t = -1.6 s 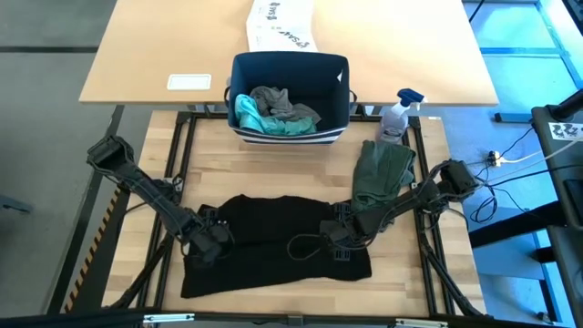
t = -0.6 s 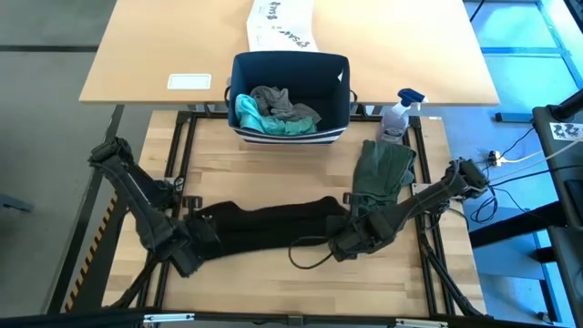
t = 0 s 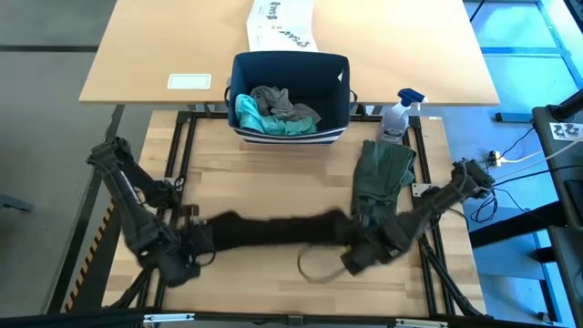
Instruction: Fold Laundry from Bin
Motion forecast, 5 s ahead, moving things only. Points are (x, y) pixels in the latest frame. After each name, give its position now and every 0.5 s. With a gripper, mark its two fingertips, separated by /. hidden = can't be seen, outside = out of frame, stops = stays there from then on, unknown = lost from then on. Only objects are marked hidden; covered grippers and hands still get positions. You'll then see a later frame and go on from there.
black shirt: (275, 231) (283, 238) (290, 245) (295, 248) (296, 247) (297, 246) (299, 247) (291, 254) (285, 258) (280, 259) (276, 259)
robot's left gripper: (207, 240)/(207, 243) (209, 245)/(209, 247) (206, 226)/(206, 233) (221, 248)/(221, 258) (229, 262)/(228, 271) (216, 257)/(216, 266) (243, 248)/(244, 257) (232, 245)/(233, 253) (243, 240)/(244, 249) (233, 229)/(236, 236) (239, 229)/(240, 237)
robot's right gripper: (346, 237)/(346, 235) (347, 263)/(347, 261) (345, 243)/(347, 236) (333, 253)/(335, 239) (336, 279)/(337, 265) (342, 282)/(343, 268) (327, 262)/(330, 248) (329, 260)/(331, 247) (327, 256)/(328, 241) (339, 250)/(342, 238) (347, 257)/(348, 243)

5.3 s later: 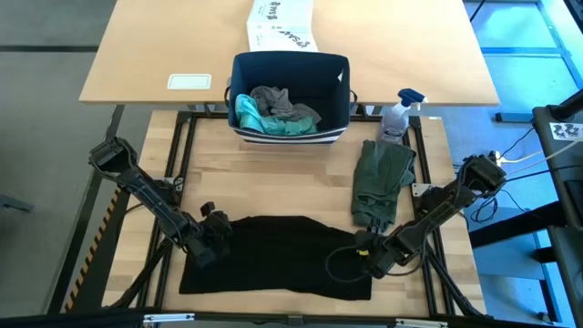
robot's left gripper: (230, 225)/(233, 233) (241, 231)/(242, 240) (268, 251)/(267, 260) (288, 260)/(287, 269) (289, 258)/(288, 266) (290, 255)/(289, 264) (290, 255)/(290, 264) (296, 248)/(296, 257) (301, 247)/(301, 256) (267, 248)/(266, 257) (266, 254)/(265, 262)
robot's right gripper: (359, 251)/(362, 239) (353, 253)/(355, 239) (361, 271)/(364, 259) (370, 269)/(376, 259) (359, 265)/(366, 256) (346, 259)/(352, 252) (337, 258)/(340, 254) (337, 257)/(337, 257) (312, 243)/(313, 242) (311, 240)/(311, 239) (276, 241)/(276, 240)

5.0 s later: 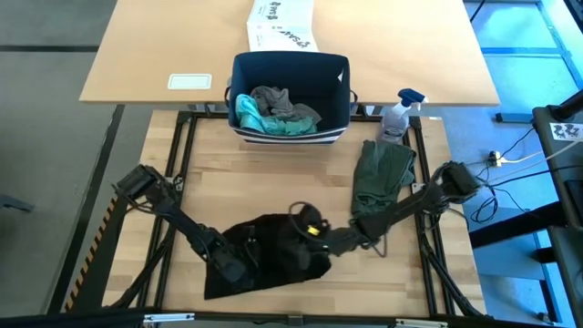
black shirt: (266, 255) (261, 256) (259, 257) (259, 257) (251, 256) (250, 256) (249, 255) stops
robot's left gripper: (266, 254)/(265, 262) (254, 260)/(252, 269) (236, 261)/(236, 269) (236, 262)/(235, 271) (222, 255)/(221, 264) (247, 252)/(246, 262) (227, 262)/(227, 272) (221, 281)/(218, 291) (251, 257)/(251, 266) (184, 259)/(185, 268) (221, 264)/(221, 274)
robot's right gripper: (276, 241)/(276, 240) (255, 240)/(256, 239) (244, 242)/(244, 242) (235, 250)/(238, 246) (233, 247)/(239, 239) (234, 246)/(240, 238) (238, 269)/(241, 258) (274, 286)/(275, 270) (292, 254)/(298, 241) (294, 251)/(300, 239) (274, 264)/(279, 251)

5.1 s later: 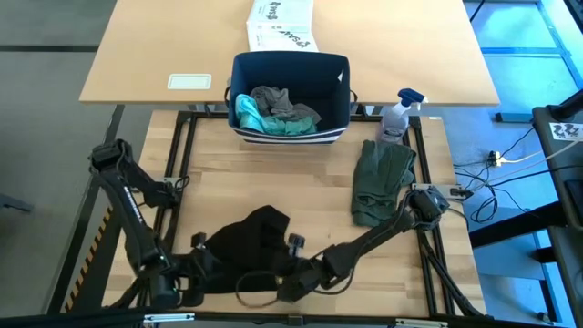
black shirt: (245, 254) (245, 254) (269, 257) (282, 259) (275, 261) (261, 261) (272, 252) (283, 243) (288, 239) stops
robot's left gripper: (223, 265)/(222, 276) (236, 254)/(235, 263) (225, 236)/(225, 236) (218, 216)/(218, 217) (227, 230)/(228, 239) (229, 233)/(226, 244) (234, 212)/(232, 223) (250, 212)/(253, 222) (245, 215)/(247, 224) (242, 218)/(243, 226) (243, 223)/(243, 224)
robot's right gripper: (270, 276)/(273, 261) (278, 265)/(279, 259) (312, 262)/(313, 261) (318, 239)/(319, 238) (281, 264)/(281, 264) (271, 264)/(271, 263) (273, 250)/(273, 250) (311, 200)/(311, 200) (319, 201)/(320, 201) (316, 215)/(321, 210) (317, 212)/(322, 202)

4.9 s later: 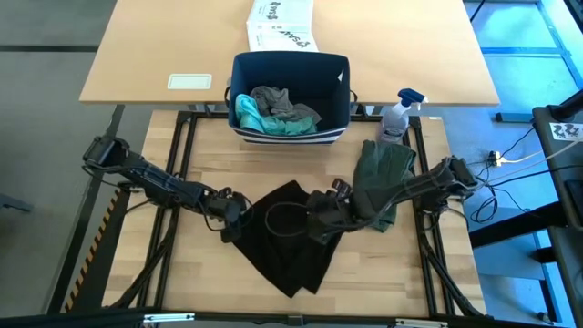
black shirt: (290, 238) (288, 239) (277, 224) (267, 224) (265, 224) (264, 225) (271, 220) (294, 206) stops
robot's left gripper: (242, 220)/(242, 222) (248, 218)/(248, 218) (247, 175)/(247, 175) (251, 175)/(251, 175) (252, 177)/(252, 177) (252, 176)/(252, 177) (239, 184)/(240, 192) (281, 210)/(281, 219) (308, 214)/(310, 223) (320, 202)/(322, 209) (295, 240)/(295, 240)
robot's right gripper: (314, 212)/(320, 201) (331, 202)/(336, 193) (330, 220)/(335, 212) (307, 222)/(310, 214) (293, 215)/(296, 208) (294, 203)/(294, 203) (311, 184)/(311, 184) (310, 161)/(310, 161) (307, 168)/(307, 168) (306, 171)/(307, 171) (328, 157)/(328, 157)

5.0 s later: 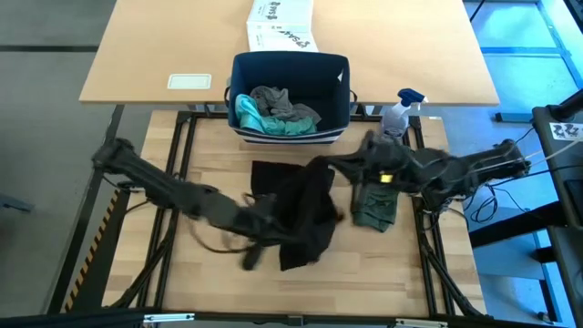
black shirt: (297, 209) (254, 225) (271, 223) (271, 224) (271, 224) (275, 206) (281, 182) (282, 190) (280, 217) (278, 245) (286, 242)
robot's left gripper: (295, 240)/(295, 240) (226, 172)/(226, 172) (232, 211)/(232, 211) (228, 226)/(228, 226) (228, 225)/(228, 225) (219, 214)/(219, 214) (185, 134)/(185, 134) (211, 141)/(211, 141) (231, 174)/(231, 174) (155, 236)/(155, 236) (208, 152)/(208, 152)
robot's right gripper: (328, 157)/(328, 157) (346, 153)/(346, 153) (310, 195)/(312, 187) (282, 218)/(281, 205) (277, 215)/(277, 209) (326, 180)/(326, 180) (393, 119)/(393, 119) (376, 133)/(376, 133) (360, 177)/(360, 177) (419, 230)/(419, 230) (385, 172)/(385, 171)

